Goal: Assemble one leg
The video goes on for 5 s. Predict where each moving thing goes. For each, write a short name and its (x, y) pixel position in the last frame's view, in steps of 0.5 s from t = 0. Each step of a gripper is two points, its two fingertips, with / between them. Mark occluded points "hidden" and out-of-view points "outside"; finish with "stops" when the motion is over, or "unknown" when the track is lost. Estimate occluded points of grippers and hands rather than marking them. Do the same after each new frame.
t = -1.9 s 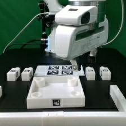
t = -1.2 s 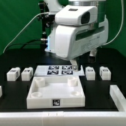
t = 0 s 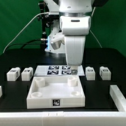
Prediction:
white square tabletop: (56, 92) (56, 92) (56, 92) (54, 92) (56, 92) (58, 93) (75, 99) (87, 101) (87, 101) stops
gripper: (74, 73)/(74, 64) (63, 77)/(63, 70) (57, 84)/(58, 75) (57, 81)/(58, 78) (57, 80)/(57, 79) (61, 80)/(61, 79) (77, 86)/(77, 85) (86, 87)/(86, 86) (86, 88)/(86, 87) (87, 90)/(86, 84) (87, 92)/(85, 83)

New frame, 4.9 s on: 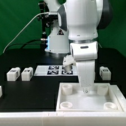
gripper: (87, 92)/(85, 83) (85, 88)/(85, 80) (97, 78)/(103, 71) (102, 76)/(117, 70) (100, 74)/(118, 72) (104, 72)/(122, 69) (103, 70)/(121, 68) (104, 71)/(121, 69) (103, 70)/(120, 68) (101, 71)/(118, 69) (103, 71)/(120, 69)

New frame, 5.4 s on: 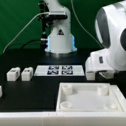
white table leg with tags: (106, 72) (106, 72) (106, 72) (106, 72) (106, 72) (105, 68) (103, 57) (102, 55) (101, 55) (98, 61) (97, 68)
gripper: (103, 71)/(120, 69) (103, 71)/(120, 69) (102, 73)/(119, 71) (106, 73)/(114, 72) (106, 73)/(114, 72) (105, 67)/(114, 66) (101, 55)/(111, 54) (96, 44)/(107, 42) (98, 45)/(109, 43) (92, 53)/(105, 51) (94, 55)/(106, 52)

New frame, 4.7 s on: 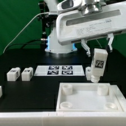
white table leg with tags: (99, 65) (96, 70) (104, 82) (107, 85) (111, 88) (112, 90) (112, 93) stops
gripper: (94, 55)/(106, 52) (91, 59)/(103, 57) (98, 74)/(110, 69) (99, 75)/(111, 70) (103, 80)/(115, 75) (104, 80)/(116, 76) (105, 84)/(116, 79) (105, 86)/(116, 81) (99, 89)/(122, 79) (98, 87)/(122, 77) (101, 60)/(125, 50)

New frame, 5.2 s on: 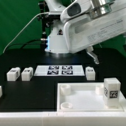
gripper: (100, 63)/(124, 53) (99, 59)/(123, 50) (102, 68)/(125, 60) (103, 69)/outside (101, 83)/outside (100, 89)/(125, 82) (107, 87)/(119, 84) (104, 88)/(117, 86) (105, 86)/(115, 86) (112, 85)/(115, 88) (107, 84)/(125, 88)

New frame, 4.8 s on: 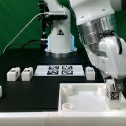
gripper: (110, 84)/(118, 89) (106, 85)/outside (105, 87)/outside (110, 86)/(124, 85) (111, 85)/(121, 87) (112, 85)/(119, 88) (102, 87)/outside (102, 93)/outside (106, 92)/(123, 89) (106, 91)/(119, 91) (109, 90)/(114, 94)

